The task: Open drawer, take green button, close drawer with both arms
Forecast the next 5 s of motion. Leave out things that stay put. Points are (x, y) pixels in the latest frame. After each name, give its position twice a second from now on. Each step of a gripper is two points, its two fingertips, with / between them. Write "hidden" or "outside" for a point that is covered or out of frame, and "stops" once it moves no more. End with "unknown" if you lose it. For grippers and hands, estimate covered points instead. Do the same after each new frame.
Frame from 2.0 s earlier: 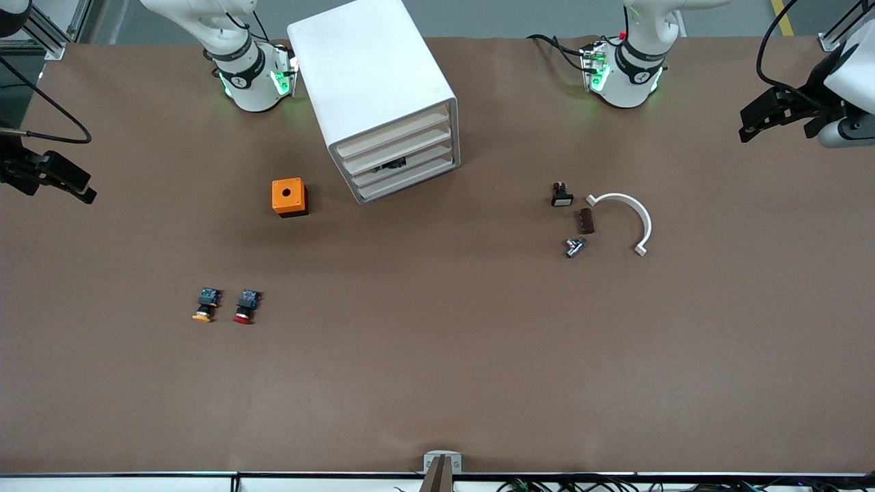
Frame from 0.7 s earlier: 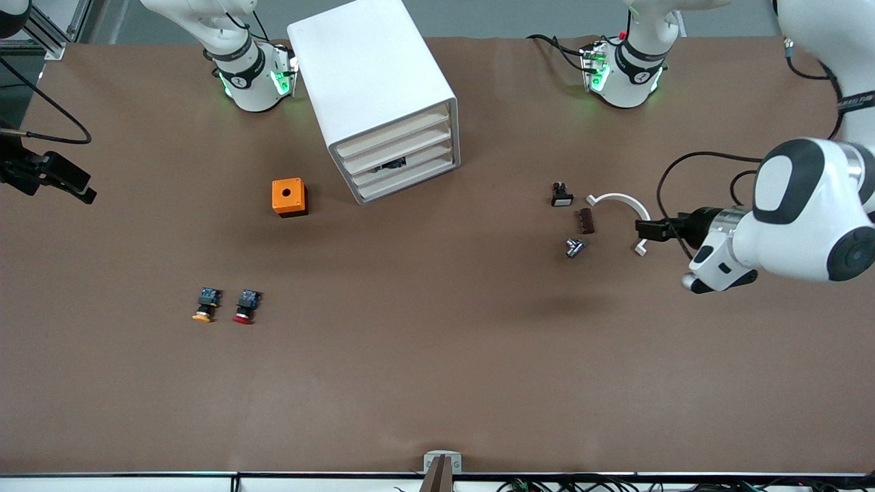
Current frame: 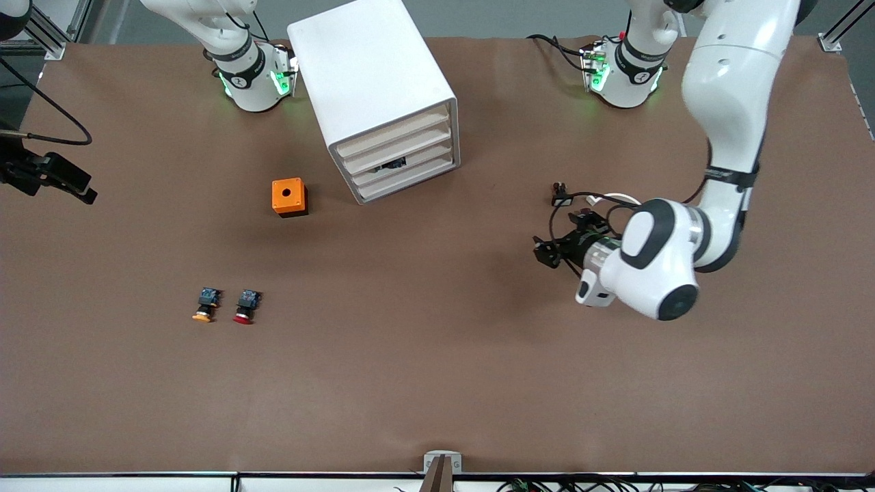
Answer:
white drawer: (388, 133) (388, 133) (388, 133) (388, 133) (388, 133) (388, 133) (390, 137) (402, 162) (407, 175) (409, 181) (410, 181)
green push button: (391, 164) (391, 164) (391, 164) (391, 164) (391, 164) (391, 165) (392, 168) (405, 194) (412, 208) (415, 215) (415, 216)
robot's left gripper: (537, 239)/(569, 218) (487, 218)/(511, 190) (469, 201)/(480, 171) (449, 181)/(449, 156) (435, 165)/(430, 147) (430, 155)/(429, 148) (432, 160)/(431, 156) (449, 192)/(449, 188) (458, 207)/(458, 201) (468, 226)/(469, 206) (492, 243)/(494, 212)
robot's right gripper: (38, 191)/(92, 199) (42, 191)/(95, 199) (60, 191)/(110, 202) (108, 196)/(149, 214) (177, 208)/(211, 232) (254, 218)/(283, 245) (300, 221)/(326, 251) (339, 218)/(361, 251) (373, 206)/(398, 236) (394, 197)/(418, 224) (401, 201)/(423, 227)

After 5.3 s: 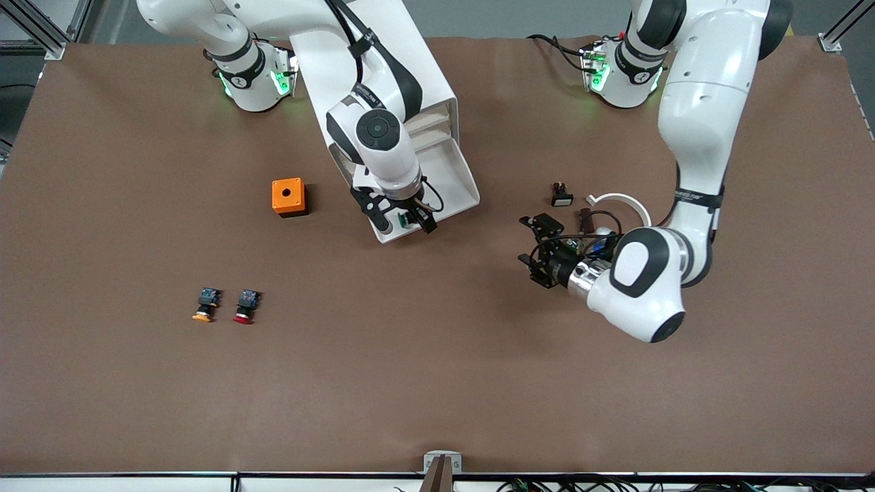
white drawer: (410, 182) (410, 182) (410, 182) (410, 183) (410, 183) (410, 183) (410, 183) (410, 183) (407, 174) (403, 165) (393, 142)
green push button: (416, 216) (416, 217) (398, 229) (343, 260) (279, 297) (262, 322) (274, 322) stops
robot's left gripper: (522, 254)/(523, 220) (544, 256)/(546, 214) (589, 256)/(598, 211) (589, 252)/(618, 215) (547, 236)/(587, 213) (520, 228)/(562, 212) (496, 234)/(536, 221) (457, 246)/(493, 232) (436, 249)/(470, 239) (422, 222)/(455, 214) (400, 187)/(433, 178)
robot's right gripper: (405, 201)/(426, 227) (413, 209)/(423, 222) (408, 214)/(418, 226) (341, 251)/(356, 261) (260, 289)/(277, 293) (255, 317)/(271, 318) (266, 317)/(282, 317) (261, 319)/(286, 319) (212, 334)/(250, 336) (135, 319)/(180, 321) (60, 246)/(110, 250)

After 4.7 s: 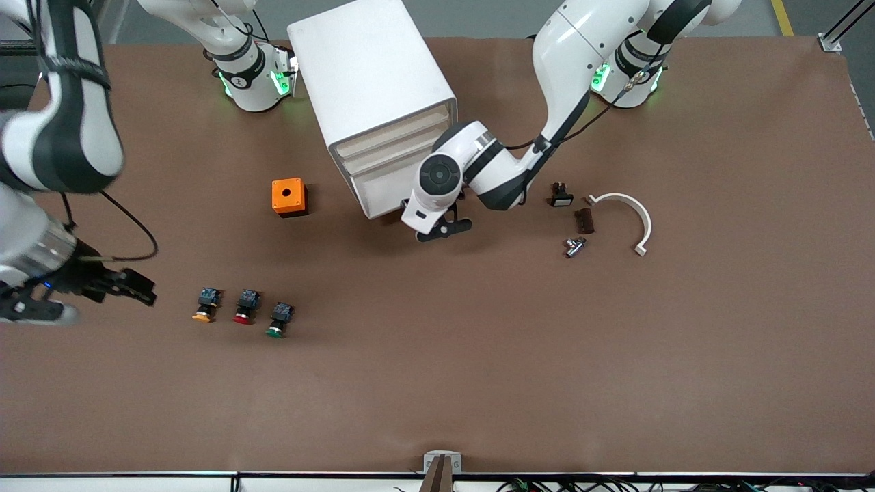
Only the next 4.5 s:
white drawer: (399, 157) (389, 134) stops
robot's left gripper: (413, 208)/(447, 200) (397, 180)/(430, 171) (399, 189)/(432, 179) (473, 231)/(510, 211) (606, 231)/(653, 211) (683, 216)/(738, 203) (718, 183)/(779, 173) (702, 150)/(762, 142) (723, 143)/(779, 134) (718, 144)/(773, 137)
robot's right gripper: (104, 298)/(151, 301) (43, 224)/(95, 228) (23, 189)/(75, 195) (14, 189)/(71, 194) (6, 193)/(64, 198) (8, 192)/(65, 198) (9, 192)/(67, 198) (16, 195)/(73, 201) (28, 202)/(85, 206) (27, 199)/(83, 203)

